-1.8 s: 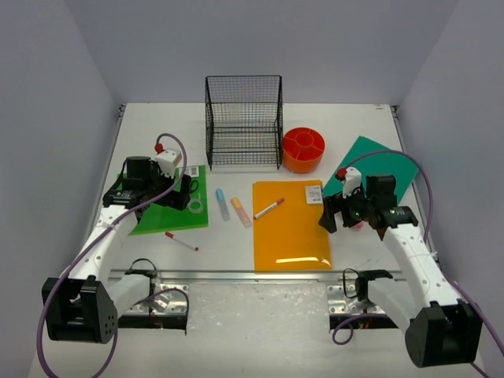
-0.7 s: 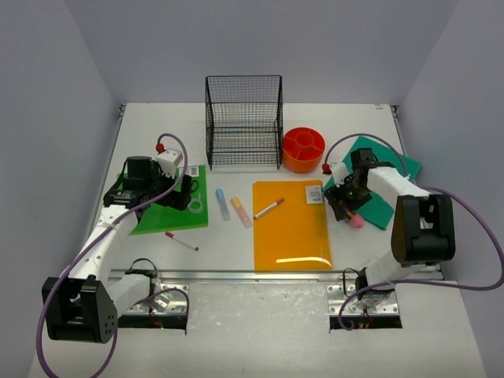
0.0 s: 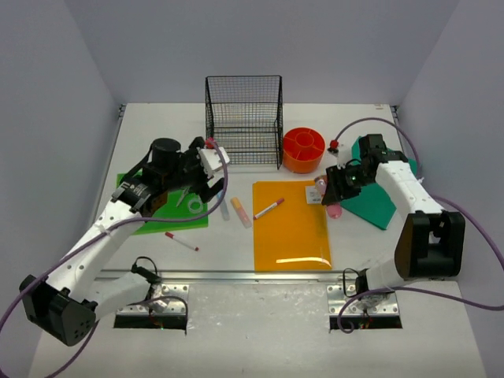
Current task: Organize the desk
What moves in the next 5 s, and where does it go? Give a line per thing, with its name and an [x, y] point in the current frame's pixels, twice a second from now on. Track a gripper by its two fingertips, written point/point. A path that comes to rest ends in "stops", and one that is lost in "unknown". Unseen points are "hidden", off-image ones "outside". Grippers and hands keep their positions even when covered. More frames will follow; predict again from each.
pink-capped clear tube: [328, 197] [311, 201] [308, 205] [310, 205] hidden hidden hidden [305, 124] [305, 132] [307, 138] [308, 139]
robot's left gripper: [214, 158]/[226, 184] [307, 211]/[293, 232] [318, 214]/[300, 230] [320, 218]/[311, 225] [323, 208]/[316, 218] [320, 92]/[327, 103] [308, 98]/[316, 104] [306, 104]/[313, 110] [306, 116]/[313, 121] [302, 105]/[315, 114] [202, 125]/[209, 127]
robot's right gripper: [323, 203]/[330, 201] [302, 207]/[305, 212] [301, 207]/[303, 214] [301, 208]/[302, 216] [320, 166]/[322, 184] [352, 161]/[361, 175] [353, 172]/[370, 180] [353, 176]/[370, 182] [352, 177]/[370, 183] [350, 177]/[367, 182] [323, 198]/[343, 195]

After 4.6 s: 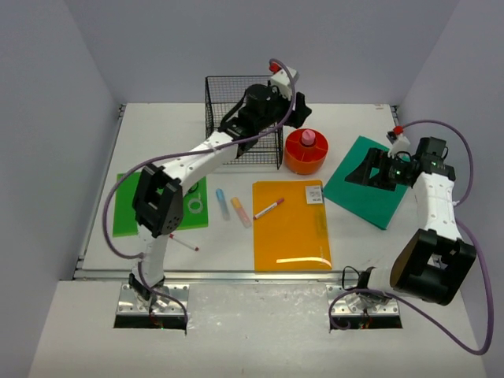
white marker with pinkish-red cap: [269, 209] [269, 209] [269, 209] [269, 210] [274, 208] [281, 202] [288, 197] [284, 192] [282, 191] [289, 183] [309, 159]
robot's left gripper: [294, 98]/[308, 107] [203, 154]/[209, 156] [253, 199]/[257, 205] [268, 208]/[271, 212] [272, 218]/[273, 218] [294, 204]/[295, 204] [290, 194]/[290, 194] [283, 187]/[283, 187] [284, 189]/[284, 189] [264, 177]/[280, 188] [211, 149]/[235, 163]
robot's right gripper: [346, 178]/[364, 183] [319, 200]/[338, 195] [313, 202]/[333, 199] [321, 196]/[339, 201] [318, 191]/[326, 196] [295, 188]/[300, 192] [295, 184]/[297, 185] [292, 181]/[297, 186] [287, 179]/[289, 181] [297, 175]/[297, 175] [335, 141]/[336, 141]

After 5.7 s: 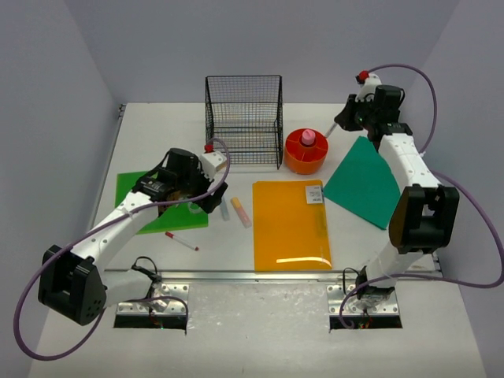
white marker with pinkish-red cap: [335, 126] [328, 131] [317, 146] [318, 146] hidden hidden hidden [318, 146] stops
white marker with red cap: [182, 241] [182, 241] [182, 241] hidden hidden hidden hidden [238, 230] [261, 198] [290, 157] [319, 133]
robot's left gripper: [201, 182]/[219, 202] [201, 207]/[207, 232] [194, 225]/[191, 250] [190, 236]/[183, 254] [196, 242]/[196, 242] [229, 218]/[229, 219] [239, 237]/[239, 238] [242, 240]/[242, 240] [244, 239]/[243, 240] [244, 232]/[234, 242] [247, 170]/[253, 203]
robot's right gripper: [338, 118]/[339, 118] [330, 123]/[331, 123] [319, 124]/[333, 123] [320, 123]/[334, 120] [309, 145]/[320, 143] [273, 164]/[279, 165] [241, 194]/[245, 198] [232, 212]/[237, 215] [229, 226]/[229, 226] [272, 159]/[273, 159] [318, 121]/[319, 120]

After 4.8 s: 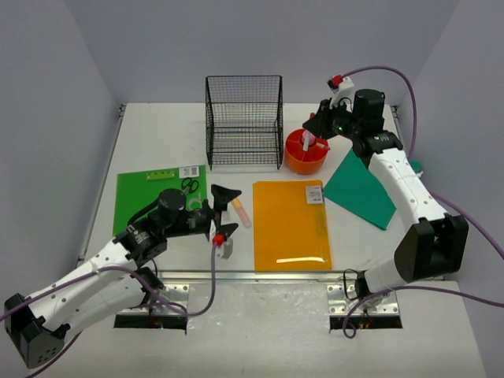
white marker with red cap: [308, 132] [328, 134] [326, 134] [321, 137] [317, 146] hidden hidden hidden hidden hidden hidden
orange highlighter: [241, 212] [241, 212] [241, 212] [241, 212] [241, 212] hidden hidden hidden [242, 215] [246, 217] [253, 220]
robot's left gripper: [244, 194]/[240, 223] [244, 173]/[256, 204] [243, 174]/[257, 202] [240, 172]/[255, 198] [235, 167]/[251, 192] [250, 186]/[248, 205] [246, 213]/[237, 225] [247, 219]/[244, 221] [245, 222]/[242, 223] [257, 223]/[254, 225] [258, 225]/[255, 226]
robot's right gripper: [306, 124]/[307, 124] [332, 121]/[333, 121] [329, 121]/[330, 121] [323, 119]/[325, 119] [311, 120]/[332, 120] [312, 114]/[335, 108] [305, 154]/[322, 148] [299, 164]/[312, 162] [276, 179]/[285, 181] [253, 198]/[264, 201] [244, 203]/[252, 205]

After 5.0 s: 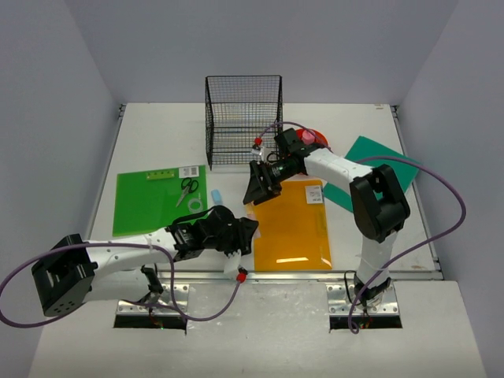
orange highlighter: [253, 220] [263, 206] [303, 139] [316, 102] [304, 110] [292, 117] [294, 122] [295, 134] [295, 141] stops
robot's left gripper: [258, 226]/[255, 227] [267, 222]/[249, 228] [272, 189]/[258, 208] [256, 142]/[272, 168] [238, 162]/[259, 175] [237, 163]/[258, 176] [237, 164]/[257, 177] [233, 165]/[254, 178] [214, 179]/[235, 184] [207, 198]/[227, 200] [218, 203]/[225, 204]
robot's right gripper: [244, 203]/[253, 204] [245, 208]/[246, 208] [310, 117]/[311, 117] [320, 89]/[323, 88] [313, 96]/[316, 96] [293, 104]/[295, 103] [292, 108]/[294, 107] [291, 114]/[295, 112] [286, 113]/[302, 105] [293, 86]/[312, 75] [291, 95]/[310, 86]

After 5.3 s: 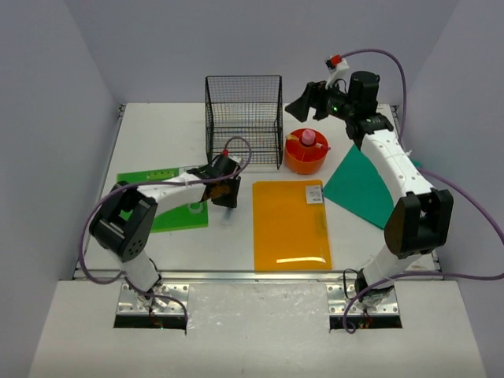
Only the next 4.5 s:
blue highlighter: [228, 206] [258, 183] [256, 182] [254, 183] [254, 183] [274, 153] [307, 116] [308, 115] [303, 114] [300, 120]
robot's left gripper: [230, 204]/[234, 205] [260, 176]/[263, 179] [256, 176]/[260, 178] [254, 177]/[258, 179] [254, 177]/[258, 180] [239, 175]/[262, 191] [233, 174]/[257, 189] [228, 173]/[252, 187] [226, 173]/[251, 186] [223, 172]/[248, 185]
robot's right gripper: [287, 107]/[304, 102] [265, 138]/[277, 143] [257, 161]/[266, 166] [257, 164]/[265, 166] [256, 175]/[257, 175] [284, 140]/[286, 139] [310, 111]/[313, 110] [309, 109]/[312, 107] [304, 109]/[306, 108] [300, 115]/[302, 113]

